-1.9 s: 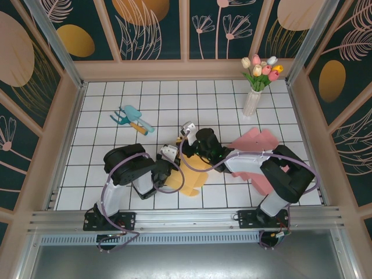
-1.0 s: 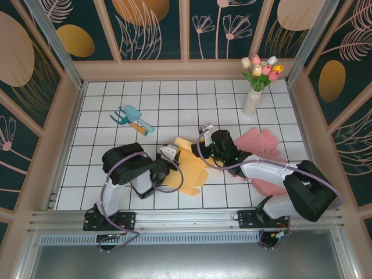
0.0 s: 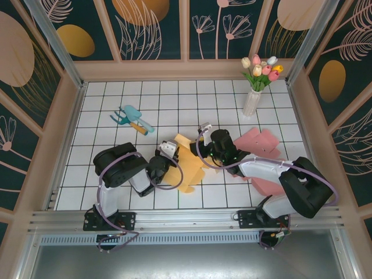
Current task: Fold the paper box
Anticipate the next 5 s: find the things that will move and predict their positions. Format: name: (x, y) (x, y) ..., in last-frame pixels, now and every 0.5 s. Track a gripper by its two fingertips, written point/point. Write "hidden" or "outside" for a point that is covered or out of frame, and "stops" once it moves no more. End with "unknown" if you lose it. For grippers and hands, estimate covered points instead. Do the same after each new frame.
yellow paper box: (188, 163) (185, 161) (182, 158) (181, 159) (181, 159) (181, 159) (181, 160) (181, 161) stops
robot's left gripper: (175, 142)/(177, 143) (173, 138)/(174, 138) (173, 137)/(174, 137) (169, 136)/(175, 137) (161, 139)/(170, 141) (167, 138)/(175, 141) (172, 138)/(172, 138) (168, 141)/(168, 141) stops
robot's right gripper: (191, 144)/(196, 141) (188, 140)/(193, 138) (187, 139)/(192, 137) (186, 140)/(191, 138) (186, 141)/(191, 138) (185, 142)/(191, 139) (185, 141)/(190, 138) (187, 138)/(194, 135) (199, 148)/(207, 148) (192, 149)/(200, 149) (194, 149)/(201, 149)

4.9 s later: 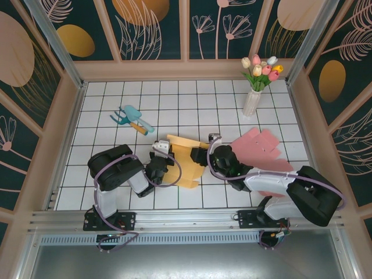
robot's right gripper: (192, 149)/(199, 148) (203, 153)/(211, 153) (202, 153)/(210, 153) (191, 151)/(198, 149) (196, 156)/(205, 153) (219, 146)/(227, 140) (213, 153)/(220, 146) (204, 146)/(211, 139) (201, 154)/(207, 146) (199, 151)/(205, 142) (210, 146)/(217, 135)

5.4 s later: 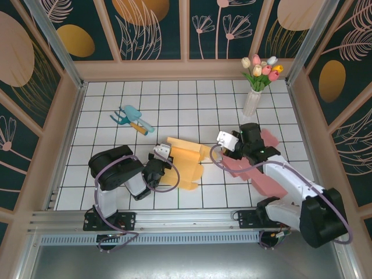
yellow paper box: (183, 163) (182, 163) (182, 163) (180, 162) (179, 161) (178, 159) (178, 156) (179, 151) (178, 152) (176, 152) (174, 151)
robot's left gripper: (167, 145)/(168, 145) (167, 145)/(168, 145) (168, 144)/(169, 144) (167, 144)/(168, 144) (165, 143)/(165, 143) (163, 143)/(164, 143) (161, 144)/(161, 144) (162, 144)/(162, 143) (159, 145)/(160, 145) (155, 147)/(156, 146) (156, 146)/(156, 146)
robot's right gripper: (225, 148)/(230, 137) (210, 162)/(212, 151) (204, 159)/(206, 149) (200, 160)/(202, 152) (193, 156)/(199, 149) (191, 148)/(197, 144) (195, 140)/(197, 139) (197, 133)/(199, 132) (193, 133)/(196, 132) (189, 138)/(194, 136) (189, 133)/(193, 131)

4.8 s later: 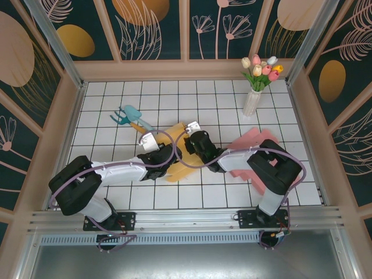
yellow paper box: (175, 151) (174, 151) (173, 149) (172, 146) (170, 143) (162, 139) (161, 144) (166, 149) (169, 149) stops
robot's left gripper: (155, 146)/(155, 146) (157, 145)/(157, 145) (153, 144)/(153, 144) (155, 132)/(155, 132) (160, 109)/(161, 109) (176, 113)/(176, 114) (181, 142)/(181, 142) (186, 154)/(184, 155) (191, 150)/(186, 153) (197, 138)/(192, 143) (155, 141)/(164, 143)
robot's right gripper: (188, 136)/(193, 134) (190, 133)/(194, 131) (189, 134)/(197, 131) (204, 137)/(224, 129) (221, 140)/(243, 133) (226, 141)/(247, 134) (226, 141)/(248, 135) (226, 142)/(247, 136) (226, 142)/(248, 136) (226, 141)/(248, 136) (216, 141)/(233, 137)

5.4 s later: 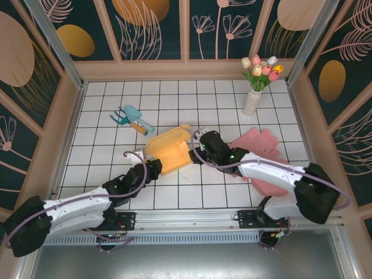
yellow paper box: (170, 149) (170, 149) (170, 147) (170, 147) (174, 146) (176, 147) (177, 150) stops
robot's left gripper: (150, 161)/(158, 160) (153, 162)/(161, 161) (155, 162)/(162, 160) (157, 162)/(163, 160) (156, 161)/(162, 160) (155, 164)/(161, 163) (155, 162)/(161, 161) (148, 155)/(154, 154) (145, 140)/(158, 141) (167, 127)/(181, 134) (175, 126)/(186, 135)
robot's right gripper: (192, 151)/(202, 147) (186, 149)/(193, 145) (185, 148)/(189, 145) (187, 146)/(189, 145) (192, 144)/(193, 143) (189, 148)/(193, 144) (185, 146)/(192, 140) (198, 139)/(207, 135) (207, 138)/(216, 134) (213, 136)/(222, 133) (207, 136)/(215, 132)

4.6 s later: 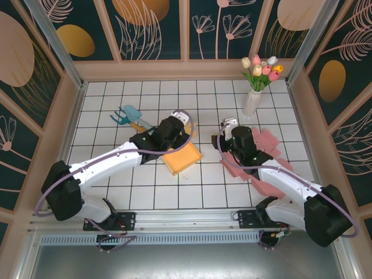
yellow paper box: (178, 149) (178, 149) (175, 145) (185, 141) (187, 147) (189, 151) (188, 155) (188, 154) (189, 155) (190, 154) (193, 146)
robot's left gripper: (170, 126)/(183, 134) (176, 127)/(186, 136) (179, 131)/(180, 132) (183, 127)/(183, 128) (186, 136)/(186, 136) (188, 138)/(188, 139) (187, 140)/(187, 141) (188, 142)/(188, 143) (188, 144)/(188, 145) (182, 134)/(186, 139) (145, 135)/(155, 135)
robot's right gripper: (214, 135)/(223, 132) (206, 135)/(215, 130) (208, 134)/(215, 127) (207, 130)/(212, 120) (208, 133)/(211, 123) (203, 138)/(205, 128) (201, 144)/(202, 134) (197, 148)/(197, 140) (197, 145)/(197, 144) (201, 139)/(201, 139) (207, 136)/(207, 136)

